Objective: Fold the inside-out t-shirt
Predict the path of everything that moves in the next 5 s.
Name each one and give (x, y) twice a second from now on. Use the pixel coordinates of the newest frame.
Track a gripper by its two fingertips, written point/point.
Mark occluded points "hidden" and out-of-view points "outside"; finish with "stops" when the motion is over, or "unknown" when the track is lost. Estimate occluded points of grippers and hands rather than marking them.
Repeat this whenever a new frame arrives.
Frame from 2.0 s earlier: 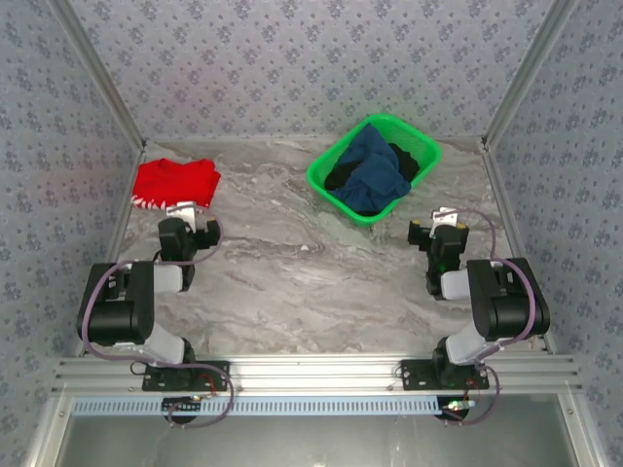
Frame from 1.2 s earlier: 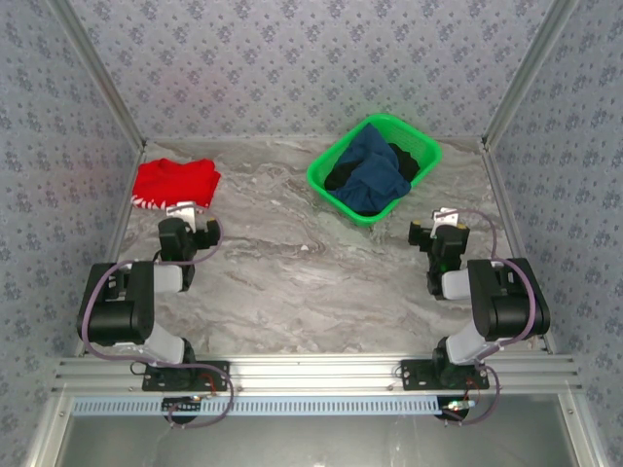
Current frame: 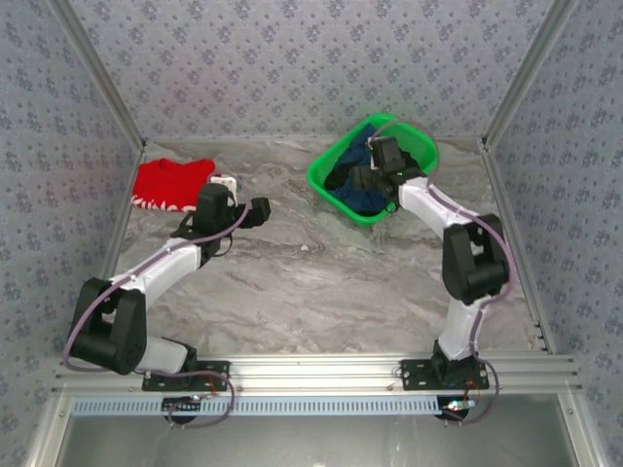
blue t-shirt: (371, 172) (350, 150) (290, 177) (277, 228) (275, 234) stops
green plastic basket: (374, 168) (374, 168) (374, 168) (374, 168) (374, 168) (398, 171) (428, 175) (433, 175) (480, 165) stops
black garment: (370, 176) (370, 176) (370, 176) (370, 176) (370, 176) (395, 180) (426, 184) (431, 184) (475, 175) stops
robot's left gripper: (235, 205)/(264, 202) (222, 205)/(253, 201) (165, 217)/(195, 199) (175, 220)/(204, 204) (211, 222)/(240, 211) (213, 219)/(243, 209) (216, 222)/(246, 213) (222, 223)/(251, 216) (220, 234)/(251, 228) (224, 257)/(244, 250) (240, 251)/(242, 250)
robot's right gripper: (360, 176)/(390, 172) (363, 133)/(365, 133) (283, 126)/(285, 124) (331, 209)/(358, 199) (390, 202)/(419, 204) (427, 193)/(438, 197) (444, 168)/(468, 173) (386, 183)/(403, 181) (414, 163)/(440, 159) (271, 209)/(285, 197) (263, 200)/(264, 199)

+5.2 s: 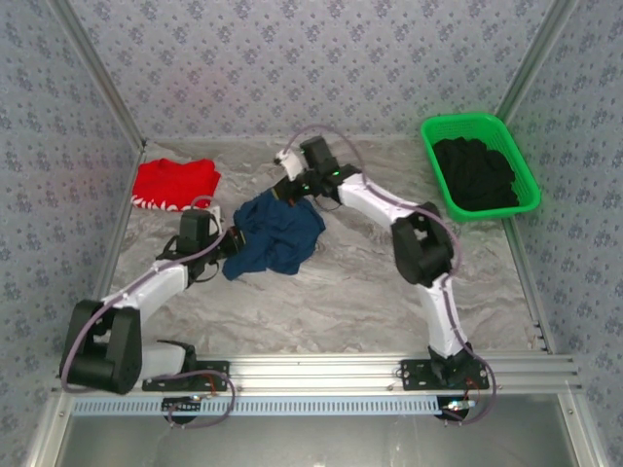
blue t-shirt: (275, 233) (305, 197) (298, 179) (299, 174) (314, 204) (310, 241) (310, 241) (315, 240) (321, 239) stops
robot's left gripper: (241, 237)/(241, 237) (218, 168)/(218, 168) (165, 106)/(165, 106) (125, 84)/(125, 84) (212, 117)/(214, 117) (220, 162)/(239, 157) (257, 243)/(275, 240) (275, 250)/(294, 249) (315, 268)/(330, 283) (317, 311)/(324, 337) (319, 311)/(322, 325)
robot's right gripper: (275, 189)/(275, 189) (351, 112)/(351, 112) (403, 92)/(404, 92) (449, 83)/(450, 82) (372, 91)/(383, 87) (357, 188)/(377, 182) (347, 251)/(365, 250) (372, 242)/(386, 243) (382, 224)/(397, 226) (376, 231)/(391, 233) (375, 234)/(391, 236)

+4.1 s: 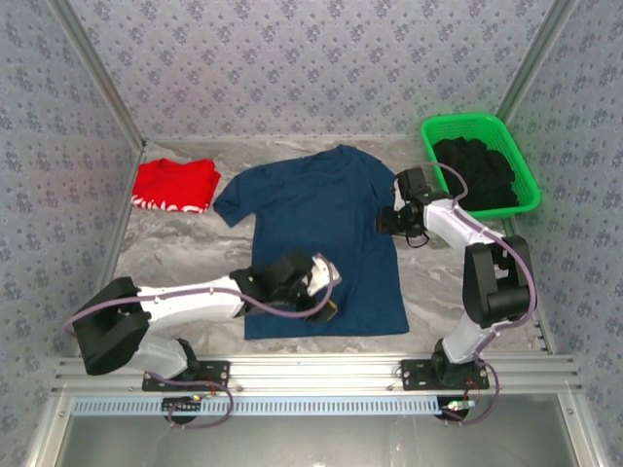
blue t-shirt: (322, 238) (322, 238) (322, 238) (322, 238) (322, 234) (322, 228) (321, 223) (324, 220) (327, 217) (330, 212) (333, 205)
robot's left gripper: (321, 287)/(333, 306) (316, 312)/(322, 338) (319, 313)/(322, 322) (318, 274)/(318, 274) (316, 239)/(316, 239) (313, 220)/(313, 220) (325, 208)/(325, 208) (326, 206)/(326, 206) (326, 204)/(326, 204) (338, 191)/(338, 191) (341, 201)/(341, 201)
robot's right gripper: (381, 227)/(396, 230) (375, 231)/(391, 233) (375, 233)/(391, 235) (370, 241)/(385, 239) (319, 302)/(324, 297) (326, 264)/(331, 261) (352, 240)/(357, 238) (331, 255)/(335, 252) (332, 235)/(337, 233) (314, 236)/(319, 233) (314, 219)/(323, 215)

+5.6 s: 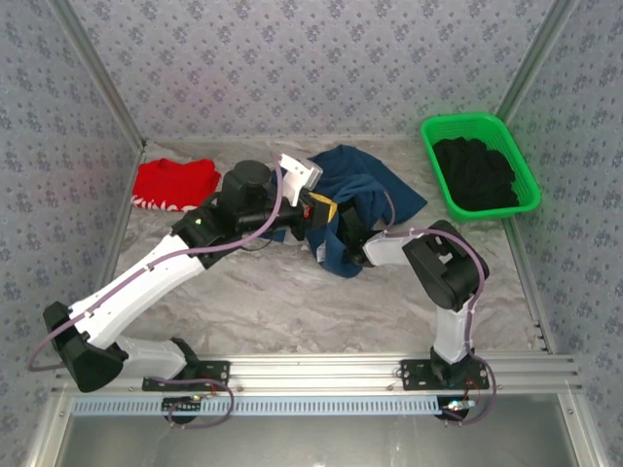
blue t-shirt: (338, 202) (340, 198) (336, 203) (333, 209) (333, 208) (333, 206) (333, 204) (328, 211) (324, 219) stops
robot's left gripper: (335, 207)/(335, 207) (354, 211)/(354, 211) (335, 190)/(335, 190) (328, 175)/(328, 175) (327, 168)/(327, 168) (314, 165)/(314, 165) (236, 143)/(236, 143) (252, 181)/(252, 181) (240, 185)/(240, 185) (243, 198)/(243, 198) (259, 184)/(278, 187)
robot's right gripper: (325, 219)/(337, 215) (314, 192)/(328, 192) (324, 194)/(341, 197) (341, 216)/(359, 215) (339, 213)/(360, 212) (350, 216)/(352, 216) (355, 221)/(356, 221) (314, 213)/(315, 213) (324, 217)/(325, 216) (323, 207)/(323, 207) (324, 206)/(324, 205)

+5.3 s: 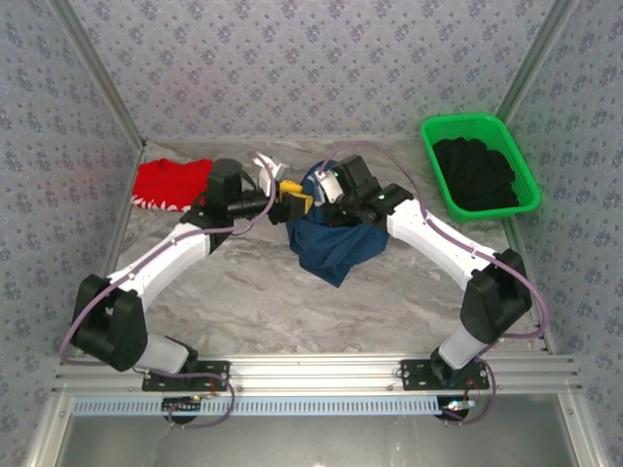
blue t-shirt: (336, 221) (326, 216) (316, 210) (315, 212) (328, 224) (342, 236) (325, 215) (309, 193) (293, 171) (321, 196) (339, 218)
robot's left gripper: (302, 190)/(311, 199) (287, 177)/(287, 177) (288, 192)/(288, 192) (270, 205)/(270, 205) (253, 220)/(269, 217) (302, 182)/(316, 189) (323, 195)/(326, 198) (293, 145)/(293, 145) (246, 104)/(246, 104) (319, 133)/(319, 133) (346, 176)/(346, 176)
robot's right gripper: (324, 208)/(325, 208) (332, 213)/(332, 212) (306, 178)/(306, 177) (322, 143)/(322, 143) (344, 133)/(345, 133) (341, 160)/(341, 160) (344, 161)/(345, 161) (360, 132)/(360, 132) (346, 102)/(347, 102) (353, 113)/(354, 112) (372, 202)/(394, 192)

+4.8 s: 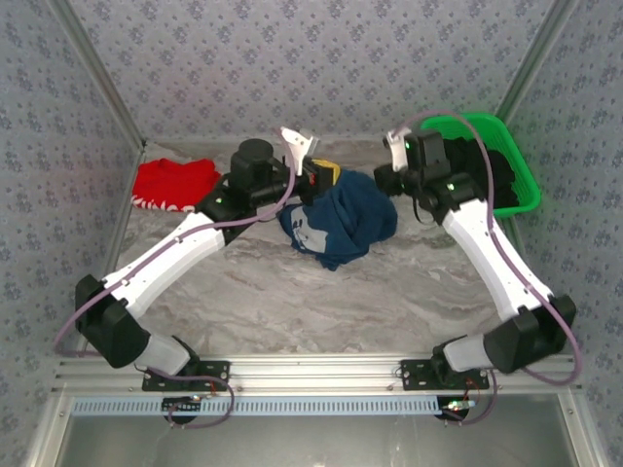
blue t-shirt: (340, 217) (339, 220) (340, 229) (343, 233) (347, 236) (350, 240) (345, 225) (317, 189) (279, 170) (270, 178) (313, 212)
robot's left gripper: (338, 169)/(338, 169) (348, 175)/(348, 175) (313, 180)/(330, 190) (311, 223)/(329, 232) (328, 208)/(344, 217) (340, 218)/(347, 221) (338, 203)/(338, 203) (252, 111)/(252, 111) (184, 98)/(184, 98) (211, 84)/(211, 84) (289, 157)/(306, 160)
robot's right gripper: (380, 172)/(393, 169) (350, 195)/(367, 182) (376, 208)/(377, 207) (400, 270)/(401, 270) (399, 267)/(399, 268) (399, 265)/(399, 265) (402, 244)/(403, 244) (412, 146)/(413, 146) (396, 128)/(397, 128) (374, 145)/(374, 145) (406, 192)/(407, 192)

